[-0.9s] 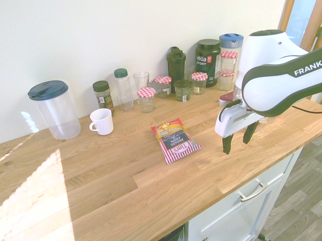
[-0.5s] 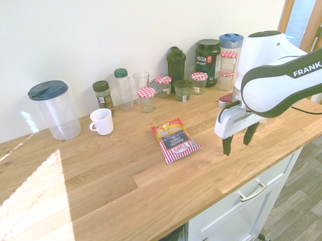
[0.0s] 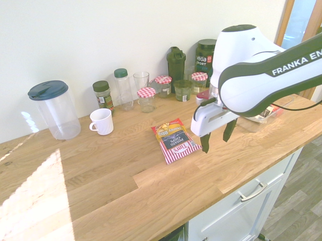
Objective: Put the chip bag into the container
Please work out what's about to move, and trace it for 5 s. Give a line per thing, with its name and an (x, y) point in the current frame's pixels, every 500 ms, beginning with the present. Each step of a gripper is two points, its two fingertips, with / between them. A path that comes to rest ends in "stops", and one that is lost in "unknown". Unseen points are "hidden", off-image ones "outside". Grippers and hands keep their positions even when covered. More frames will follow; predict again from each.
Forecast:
red striped potato chip bag: (175, 141) (175, 141) (175, 141) (175, 140) (176, 137) (178, 133) (196, 123) (222, 110) (248, 97) (258, 101) (259, 104)
robot gripper: (206, 153)/(225, 141) (184, 153)/(205, 143) (177, 153)/(197, 144) (176, 154)/(196, 144) (178, 151)/(194, 143) (182, 149)/(192, 143) (201, 138)/(208, 133) (228, 123)/(233, 119) (255, 107)/(259, 104) (265, 110)/(269, 107) (266, 114)/(270, 111)

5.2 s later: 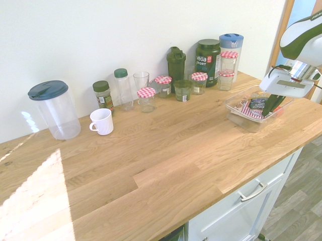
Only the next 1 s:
robot gripper: (264, 116)/(268, 113) (262, 113)/(269, 112) (260, 110)/(270, 111)

